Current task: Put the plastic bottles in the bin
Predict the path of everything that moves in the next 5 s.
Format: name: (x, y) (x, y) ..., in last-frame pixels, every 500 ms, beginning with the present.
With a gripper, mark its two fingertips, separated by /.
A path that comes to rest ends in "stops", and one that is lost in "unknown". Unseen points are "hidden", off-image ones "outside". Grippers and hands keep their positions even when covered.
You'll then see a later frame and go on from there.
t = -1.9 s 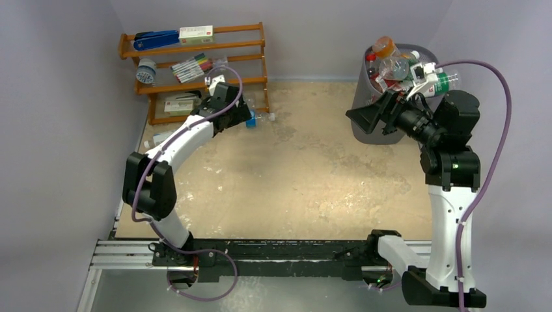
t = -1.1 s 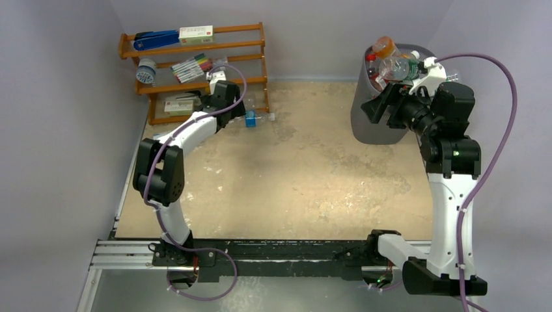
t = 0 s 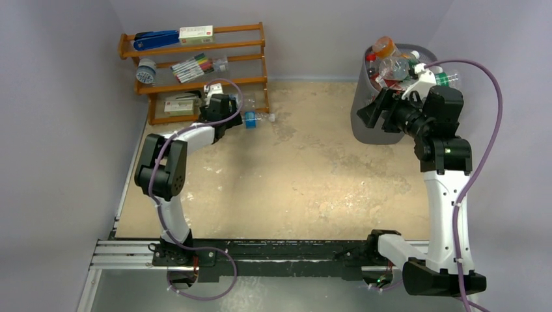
clear bottle with blue label: (248, 121) (248, 121) (249, 122) (250, 125) (252, 130) (260, 144) (265, 150) (271, 156) (278, 166) stops
robot's left gripper: (217, 123)/(236, 118) (222, 133)/(242, 128) (223, 106)/(243, 102) (227, 111)/(246, 108) (231, 117)/(250, 114) (237, 134)/(255, 130) (227, 149)/(246, 144) (232, 158)/(252, 154) (241, 169)/(262, 166) (246, 171)/(266, 169) (248, 172)/(268, 171)
robot's right gripper: (360, 111)/(382, 113) (358, 113)/(379, 114) (357, 114)/(379, 115) (357, 115)/(378, 116) (355, 117)/(376, 119) (364, 95)/(387, 97) (346, 112)/(362, 113) (301, 146)/(315, 149) (289, 154)/(305, 159) (283, 150)/(300, 156) (277, 143)/(294, 149)

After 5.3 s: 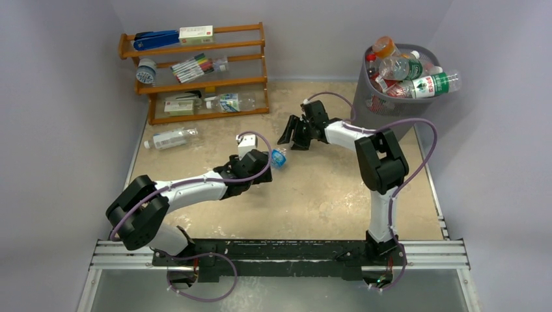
clear bottle with blue label: (277, 161) (288, 163) (336, 86) (369, 40) (382, 32) (385, 36) (383, 39) (380, 42) (380, 45) stops
robot's left gripper: (247, 173)/(268, 171) (243, 170)/(264, 169) (241, 143)/(264, 140) (240, 149)/(263, 147) stops
robot's right gripper: (279, 143)/(290, 148) (285, 137)/(291, 139) (336, 44)/(344, 47) outside outside outside outside outside (389, 5)/(400, 5) (389, 11)/(399, 12) (380, 16)/(406, 17)

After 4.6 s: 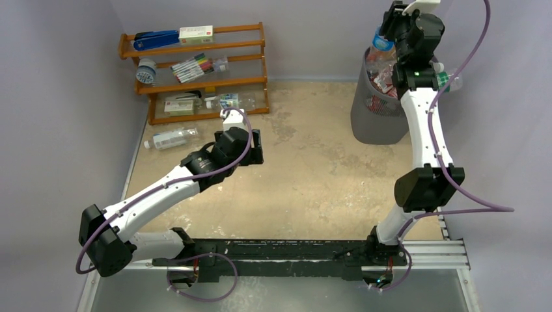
clear bottle with white label: (171, 138) (171, 138) (171, 138) (171, 138) (171, 138) (171, 138) (167, 136) (163, 134) stops
robot's left gripper: (238, 151)/(261, 150) (237, 150)/(261, 149) (233, 148)/(258, 147) (216, 129)/(241, 125) (201, 123)/(223, 115) (204, 117)/(217, 109) (202, 119)/(208, 114) (197, 102)/(203, 96) (206, 97)/(210, 92) (219, 96)/(223, 92) (221, 99)/(225, 96)
robot's right gripper: (386, 13)/(402, 13) (380, 14)/(409, 15) (391, 13)/(426, 17) (370, 55)/(399, 58) (302, 105)/(320, 105) (275, 109)/(286, 112) (265, 100)/(268, 102) (261, 97)/(263, 99) (259, 96)/(262, 99) (257, 97)/(260, 101) (255, 106)/(258, 109)

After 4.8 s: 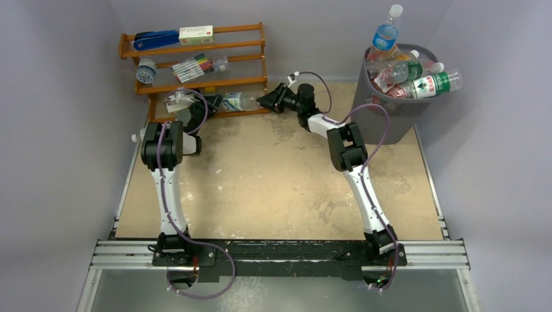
clear bottle with blue label: (384, 40) (384, 40) (384, 40) (384, 40) (384, 40) (384, 40) (384, 40) (384, 40) (383, 40) (379, 37) (373, 33)
clear bottle with blue, green and white label: (235, 102) (242, 122) (250, 143) (254, 159) (244, 158) stops
grey mesh bin full of bottles: (392, 95) (392, 95) (392, 95) (392, 95) (392, 95) (392, 95) (392, 95) (392, 95) (392, 93) (388, 90) (384, 87)
robot's left gripper: (220, 98)/(224, 95) (223, 101)/(227, 97) (241, 115)/(246, 112) (248, 134)/(259, 133) (235, 149)/(250, 144) (236, 154)/(251, 150) (237, 156)/(252, 152) stops
robot's right gripper: (256, 101)/(259, 105) (248, 117)/(252, 119) (242, 175)/(250, 176) (258, 172)/(272, 170) (297, 157)/(315, 160) (351, 156)/(368, 169) (391, 148)/(402, 167) (410, 133)/(416, 153) (417, 119)/(422, 138) (411, 116)/(416, 132) (399, 113)/(405, 127)

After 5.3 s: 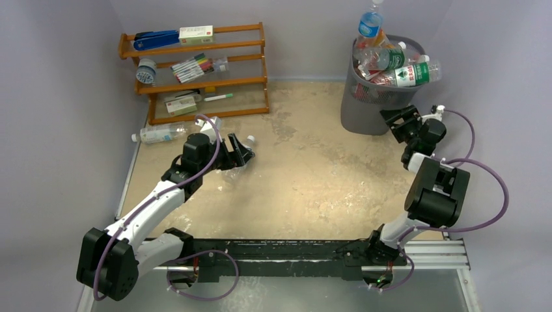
clear bottle with blue label: (368, 30) (367, 28) (367, 28) (367, 28) (367, 28) (357, 24) (347, 20) (343, 17) (340, 15) stops
grey mesh bin full of bottles: (380, 84) (379, 84) (379, 84) (379, 84) (379, 84) (368, 82) (356, 79) (348, 77) (343, 76) stops
robot's right gripper: (381, 111)/(389, 123) (376, 107)/(386, 119) (399, 114)/(408, 130) (408, 116)/(410, 130) (411, 106)/(410, 117) (400, 98)/(397, 108) (368, 102)/(369, 112) (352, 100)/(357, 108) (374, 89)/(377, 99) (379, 79)/(379, 89) (366, 82)/(366, 90)

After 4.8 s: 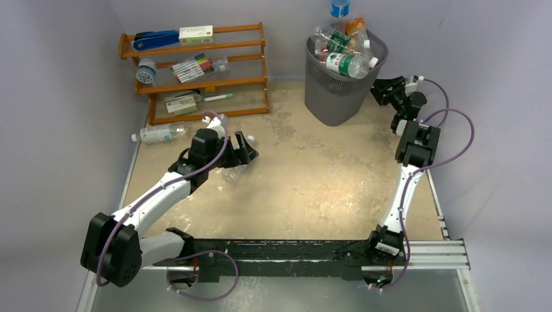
clear bottle with blue label: (340, 15) (333, 15) (328, 17) (328, 20) (329, 21) (329, 21) (329, 21) (328, 21) (321, 23) (315, 26) (308, 28)
grey mesh bin full of bottles: (342, 76) (336, 78) (324, 80) (318, 83) stops
robot's left gripper: (238, 157)/(257, 153) (238, 156)/(258, 153) (236, 155)/(256, 152) (228, 160)/(249, 156) (226, 162)/(248, 158) (215, 172)/(237, 166) (236, 174)/(257, 170) (271, 179)/(292, 179) (274, 162)/(297, 164) (223, 139)/(247, 133) (216, 132)/(238, 126)
robot's right gripper: (370, 80)/(370, 89) (361, 87)/(360, 96) (348, 98)/(349, 106) (343, 110)/(348, 118) (348, 115)/(359, 123) (347, 131)/(359, 136) (344, 143)/(356, 148) (341, 148)/(354, 152) (340, 153)/(352, 157) (319, 161)/(330, 162) (278, 179)/(290, 178)

